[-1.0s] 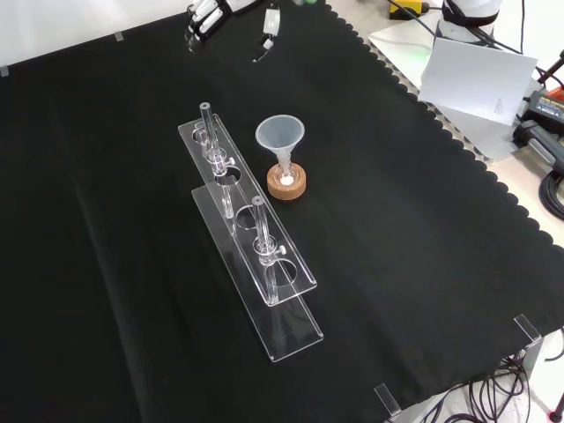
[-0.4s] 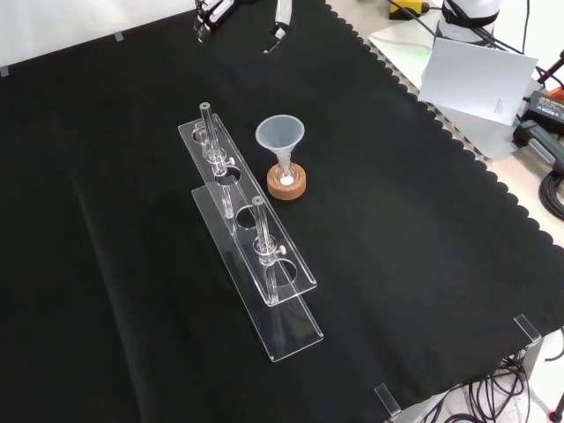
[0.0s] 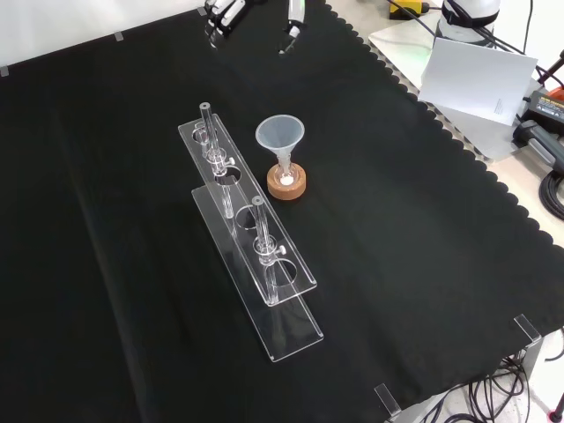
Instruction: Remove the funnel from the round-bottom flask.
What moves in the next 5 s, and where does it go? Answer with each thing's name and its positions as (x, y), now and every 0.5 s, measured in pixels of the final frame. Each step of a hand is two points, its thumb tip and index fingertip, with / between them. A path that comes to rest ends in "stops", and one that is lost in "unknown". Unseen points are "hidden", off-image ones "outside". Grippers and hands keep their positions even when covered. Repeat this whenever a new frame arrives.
translucent plastic funnel: (281, 141) (281, 141) (281, 141) (281, 141) (281, 141) (281, 141) (281, 141) (281, 141) (283, 133) (285, 124) (288, 114)
white five-fingered robot hand: (281, 55)/(216, 48) (305, 59)/(235, 58) (323, 79)/(251, 82) (331, 101)/(260, 108) (327, 122)/(259, 132) (321, 133)/(254, 145) (318, 137)/(252, 149) (317, 142)/(251, 154) (315, 137)/(252, 146) (313, 131)/(254, 134) (311, 124)/(257, 122)

